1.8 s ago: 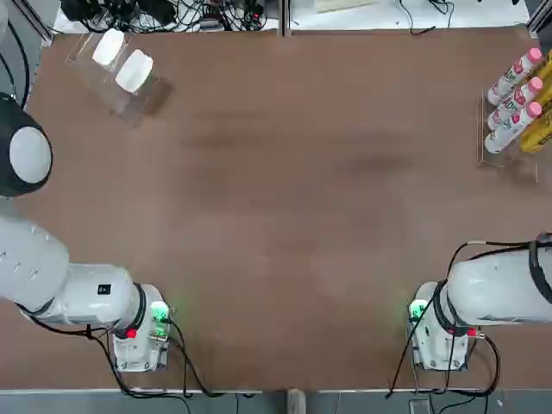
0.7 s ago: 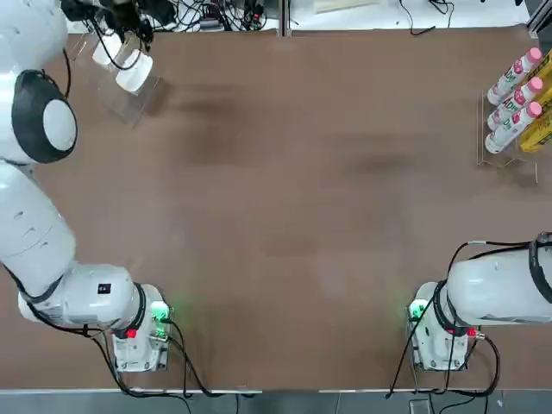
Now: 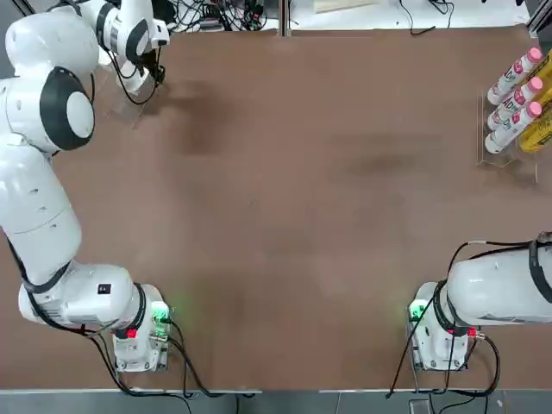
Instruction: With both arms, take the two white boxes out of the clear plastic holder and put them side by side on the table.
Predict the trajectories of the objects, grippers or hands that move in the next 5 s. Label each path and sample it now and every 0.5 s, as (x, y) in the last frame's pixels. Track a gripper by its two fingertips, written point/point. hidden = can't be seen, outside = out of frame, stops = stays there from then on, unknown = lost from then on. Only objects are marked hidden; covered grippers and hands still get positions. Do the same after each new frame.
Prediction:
white box: (135, 72) (134, 73) (146, 71) (178, 76) (244, 106) (291, 143) (312, 159) stops
left gripper: (132, 71)/(159, 84) (129, 69)/(149, 85) (139, 64)/(159, 76) (170, 67)/(191, 76) (235, 95)/(257, 103) (282, 132)/(305, 139) (283, 133)/(307, 139) (237, 95)/(262, 97) (191, 57)/(216, 55) (134, 52)/(160, 62) (103, 42)/(126, 56)
right gripper: (485, 0)/(519, 4) (486, 1)/(520, 4) (487, 2)/(521, 5) (487, 3)/(521, 5) (487, 3)/(521, 5) (488, 3)/(522, 5) (484, 6)/(518, 8) (474, 14)/(507, 16) (464, 22)/(495, 24) (430, 47)/(456, 50) (378, 85)/(403, 91)

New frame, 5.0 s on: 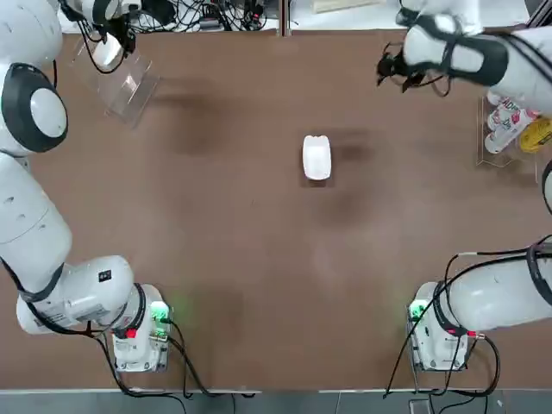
white box: (317, 158) (317, 158) (316, 158) (315, 158) (314, 158) (313, 157) (311, 156) (310, 151) (326, 117) (341, 95) (349, 87)
white box: (108, 49) (107, 53) (128, 56) (149, 60) (171, 66) (193, 79) (204, 88) (217, 97) (244, 104) (284, 127) (312, 145)
left gripper: (103, 42)/(126, 56) (101, 51)/(122, 65) (122, 51)/(142, 63) (143, 52)/(163, 62) (165, 55)/(183, 63) (185, 67)/(205, 73) (195, 74)/(215, 81) (209, 82)/(229, 89) (235, 90)/(256, 97) (274, 115)/(295, 121) (301, 137)/(320, 141)
right gripper: (378, 85)/(403, 91) (342, 106)/(366, 115) (331, 118)/(348, 129) (320, 131)/(329, 143) (311, 141)/(315, 154) (312, 141)/(315, 154) (315, 141)/(318, 154) (317, 136)/(319, 151) (332, 96)/(338, 114) (349, 76)/(356, 95) (359, 72)/(364, 92)

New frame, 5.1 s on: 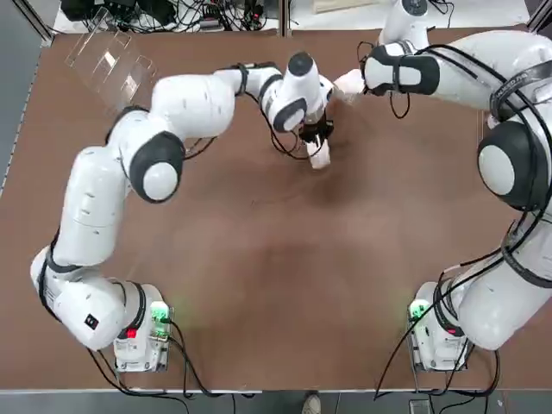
white box: (350, 86) (358, 82) (357, 86) (357, 89) (359, 93) (360, 95) (360, 95) hidden hidden hidden hidden
left gripper: (305, 141)/(324, 144) (274, 102)/(299, 99) (199, 49)/(225, 50) (147, 16)/(174, 19) (148, 16)/(175, 18) (137, 17)/(164, 19) (112, 18)/(140, 21) (95, 16)/(123, 20) (90, 17)/(118, 20) (97, 22)/(124, 24) (100, 29)/(129, 28)
right gripper: (361, 72)/(365, 92) (367, 73)/(367, 93) (364, 76)/(361, 95) (362, 79)/(358, 97) (363, 80)/(358, 102) (364, 80)/(358, 105) (354, 71)/(356, 101) (333, 76)/(337, 102) (314, 96)/(317, 117) (314, 110)/(318, 130) (315, 119)/(323, 139)

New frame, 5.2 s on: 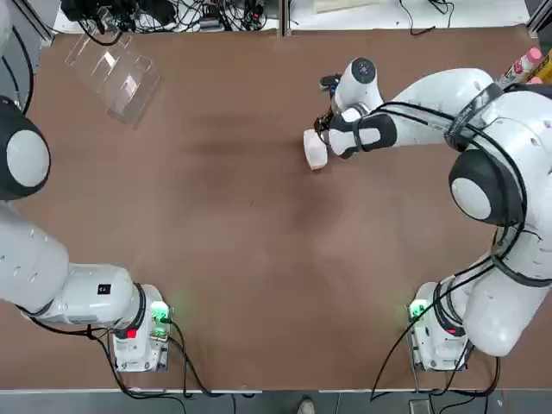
white box: (315, 148) (315, 148) (315, 148) (315, 148) (335, 126) (360, 98) (385, 70) (403, 75) (409, 86) (401, 96) (398, 100)
right gripper: (316, 122)/(325, 143) (313, 134)/(325, 153) (312, 135)/(323, 154) (312, 136)/(322, 151) (336, 114)/(342, 130) (366, 86)/(368, 104) (396, 59)/(394, 78) (412, 67)/(407, 87) (416, 78)/(411, 98) (407, 87)/(402, 107) (404, 91)/(398, 111)

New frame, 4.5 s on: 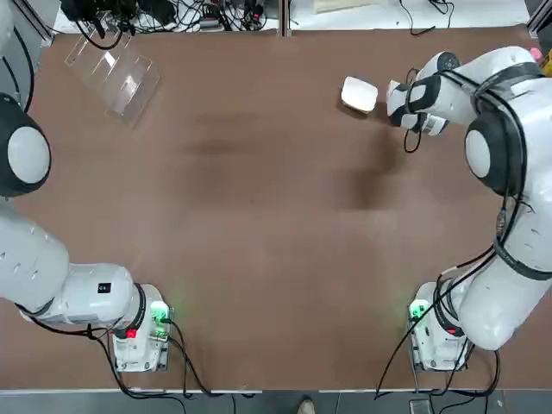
white box: (401, 96) (398, 100) (395, 104) (394, 106) (393, 108) hidden (393, 108) stops
left gripper: (103, 37)/(133, 34) (102, 37)/(132, 35) (102, 38)/(132, 35) (102, 38)/(132, 35) (101, 37)/(132, 35) (99, 32)/(130, 30) (97, 26)/(127, 26) stops
right gripper: (407, 87)/(402, 107) (404, 91)/(398, 111) (400, 94)/(395, 115) (399, 95)/(394, 117) (397, 92)/(392, 119) (390, 83)/(390, 119) (383, 71)/(385, 105) (381, 64)/(387, 92) (384, 57)/(391, 85) (396, 45)/(406, 73) (415, 21)/(433, 44)

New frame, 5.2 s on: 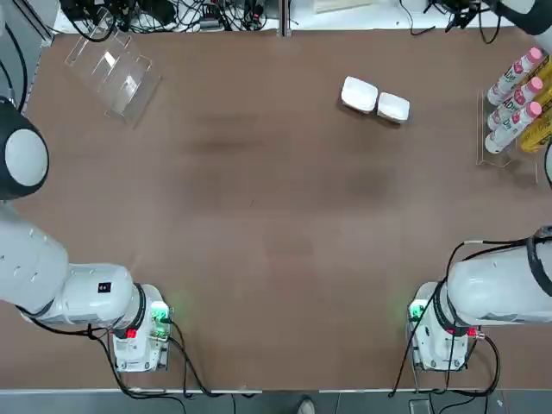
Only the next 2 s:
right gripper: (423, 12)/(446, 32) (448, 0)/(472, 3) outside outside outside

